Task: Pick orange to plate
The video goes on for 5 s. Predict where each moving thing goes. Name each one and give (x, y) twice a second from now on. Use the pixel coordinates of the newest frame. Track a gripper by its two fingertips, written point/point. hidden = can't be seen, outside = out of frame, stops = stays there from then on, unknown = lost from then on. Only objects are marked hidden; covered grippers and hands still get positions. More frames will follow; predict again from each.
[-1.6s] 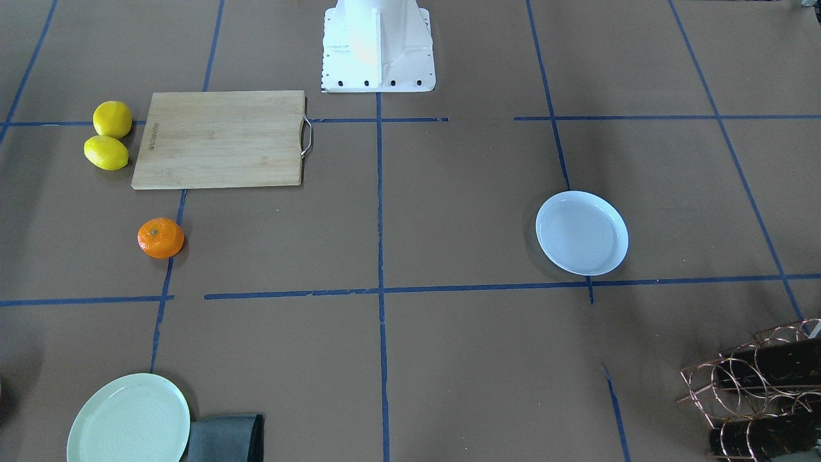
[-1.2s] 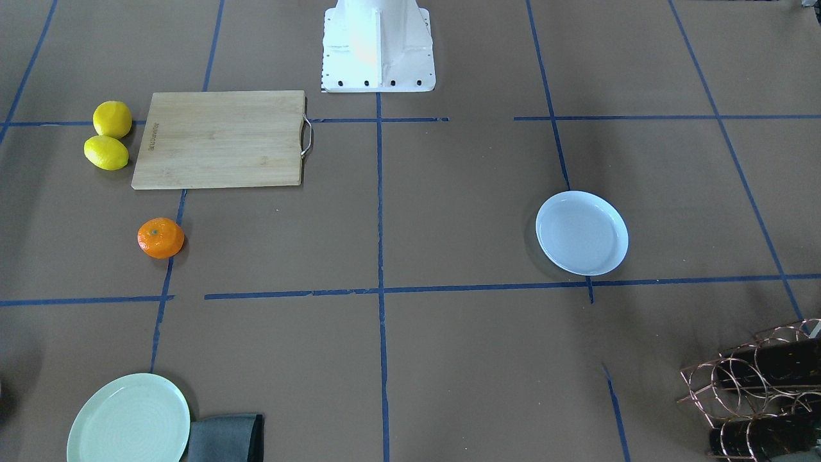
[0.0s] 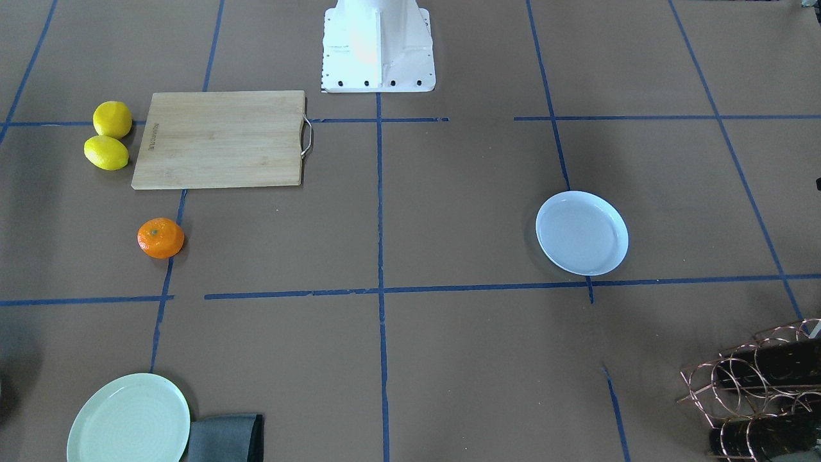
pale blue plate: (582, 232) (582, 232) (582, 232) (582, 232) (582, 232) (582, 232) (582, 233) (579, 236) (520, 244) (435, 253) (383, 246)
robot's left gripper: outside/(819, 188) (803, 229)/(755, 219) (691, 232)/(651, 231) (658, 228)/(620, 227) (648, 228)/(612, 228) (636, 231)/(606, 231) (621, 233)/(612, 232) (617, 228)/(615, 228) (595, 251)/(594, 251) (481, 242)/(480, 243) (426, 234)/(425, 234)
robot's right gripper: outside outside outside outside outside outside outside outside outside (40, 234)/outside (99, 229)/(46, 232)

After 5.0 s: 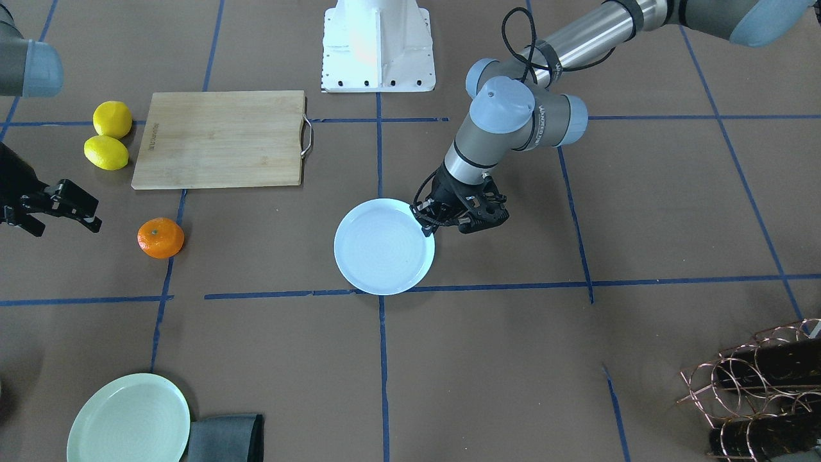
orange: (160, 237) (160, 237) (160, 237) (160, 237) (161, 237) (162, 237) (167, 236) (193, 227) (246, 222) (295, 223) (327, 229)
robot's left gripper: (426, 234)/(425, 235) (429, 232)/(414, 235) (461, 238)/(422, 244) (476, 240)/(436, 245) (477, 239)/(437, 244) (479, 239)/(439, 244) (484, 234)/(444, 239) (535, 232)/(488, 226) (598, 231)/(545, 222) (642, 221)/(590, 215) (735, 223)/(676, 217)
robot's right gripper: (97, 229)/(44, 233) (129, 227)/(77, 231) (166, 228)/(115, 232) (180, 231)/(131, 234) (187, 234)/(138, 238) (190, 242)/(142, 246) (186, 238)/(148, 242) (211, 226)/(172, 233) (269, 220)/(230, 226) (331, 233)/(292, 238) (375, 245)/(339, 250)

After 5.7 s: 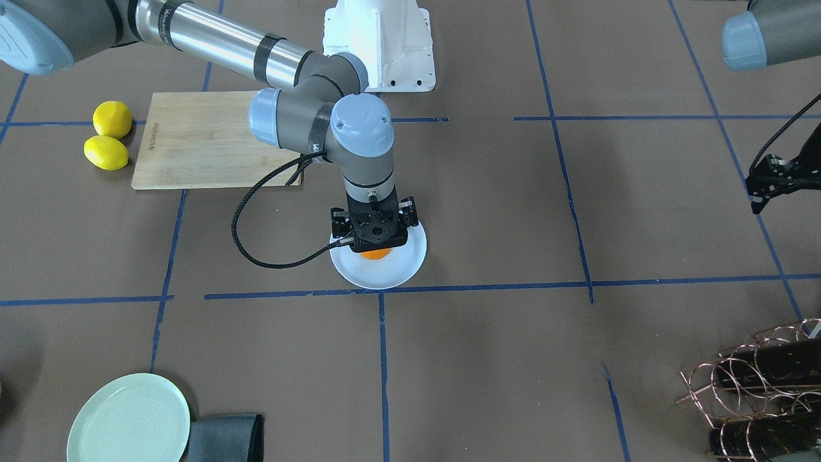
robot's left gripper: outside/(759, 210) outside/(808, 198) outside outside outside outside outside outside stops
robot's right gripper: (400, 239)/(356, 246) (383, 230)/(333, 237) (261, 213)/(203, 224) (116, 223)/(50, 238) outside outside outside outside stops

